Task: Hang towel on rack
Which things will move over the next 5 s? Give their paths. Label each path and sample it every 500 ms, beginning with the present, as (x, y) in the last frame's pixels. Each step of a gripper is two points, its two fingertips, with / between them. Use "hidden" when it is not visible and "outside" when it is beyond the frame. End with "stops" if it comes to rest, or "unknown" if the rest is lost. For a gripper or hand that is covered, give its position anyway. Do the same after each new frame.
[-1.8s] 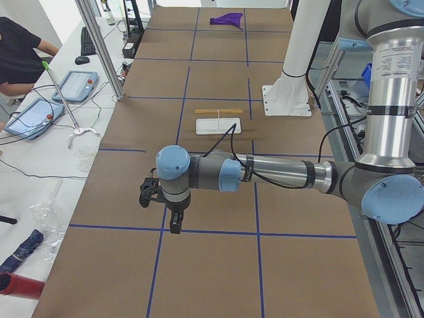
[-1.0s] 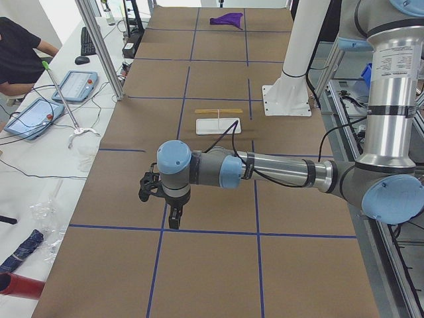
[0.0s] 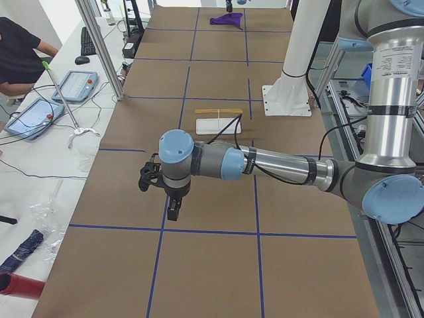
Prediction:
purple towel: (228, 19) (228, 19) (228, 19) (228, 19) (227, 19) (219, 13) (210, 5) (195, 13) (181, 22) (192, 36) (203, 49)
robot's left gripper: (175, 217)/(181, 193) (174, 215)/(180, 192) (174, 215)/(180, 192) (174, 215)/(180, 192) (174, 215)/(180, 192) (174, 215)/(180, 192) (171, 213)/(178, 189) (164, 208)/(174, 186) (154, 188)/(164, 168) (157, 154)/(163, 134) (163, 124)/(166, 103)
robot's right gripper: (230, 17)/(228, 13) (229, 19)/(227, 15) (230, 20)/(228, 15) (230, 20)/(228, 16) (229, 20)/(229, 19) (223, 16)/(223, 16) (210, 1)/(210, 0) outside (180, 16)/(180, 15) (187, 39)/(186, 39) (204, 53)/(204, 53)

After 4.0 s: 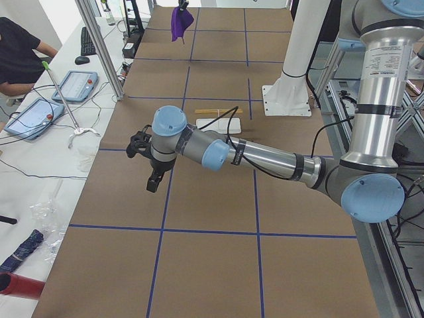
purple towel: (181, 22) (191, 35) (202, 49) (210, 57) (208, 51) (207, 45) (205, 44) (204, 44) (203, 44) (203, 44) (202, 49)
robot's left gripper: (154, 189)/(165, 169) (156, 155)/(163, 135) (163, 125)/(166, 104) (172, 92)/(169, 72) (192, 72)/(188, 54) (199, 65)/(195, 47) (206, 60)/(201, 42) (205, 57)/(202, 43) (204, 49)/(204, 49) stops
robot's right gripper: (180, 15)/(180, 14) (186, 38)/(186, 38) (203, 52)/(203, 52) (210, 48)/(209, 48) (211, 41)/(210, 41) (205, 36)/(205, 36) (203, 34)/(202, 34) (203, 35)/(202, 35) (203, 35)/(202, 35) (203, 34)/(203, 35) (207, 30)/(202, 36)

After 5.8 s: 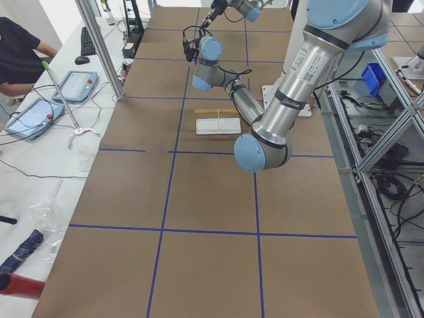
purple towel: (202, 58) (200, 62) (198, 67) (203, 75) (207, 88) (210, 100) (210, 108) (209, 113) (209, 119) stops
robot's left gripper: (203, 44)/(203, 43) (195, 41)/(195, 41) (197, 50)/(197, 49) (205, 60)/(205, 59) (211, 77)/(211, 76) (212, 91)/(212, 91) (210, 98)/(210, 98) (210, 104)/(210, 102) (213, 105)/(212, 93) (202, 108)/(203, 95) (193, 116)/(197, 104)
robot's right gripper: (204, 27)/(200, 30) (194, 10)/(192, 10) (191, 7)/(191, 4) (197, 8)/(197, 2) (205, 6)/outside (208, 7)/outside stops

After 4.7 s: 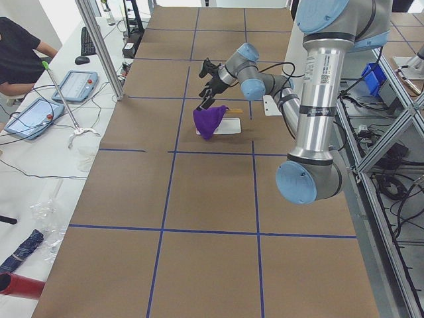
robot's left gripper: (197, 110)/(199, 98) (189, 119)/(194, 108) (166, 142)/(176, 129) (160, 189)/(171, 171) (177, 225)/(184, 203) (179, 226)/(185, 204) (177, 227)/(183, 204) stops
robot's right gripper: (208, 7)/outside (209, 5)/outside outside stops

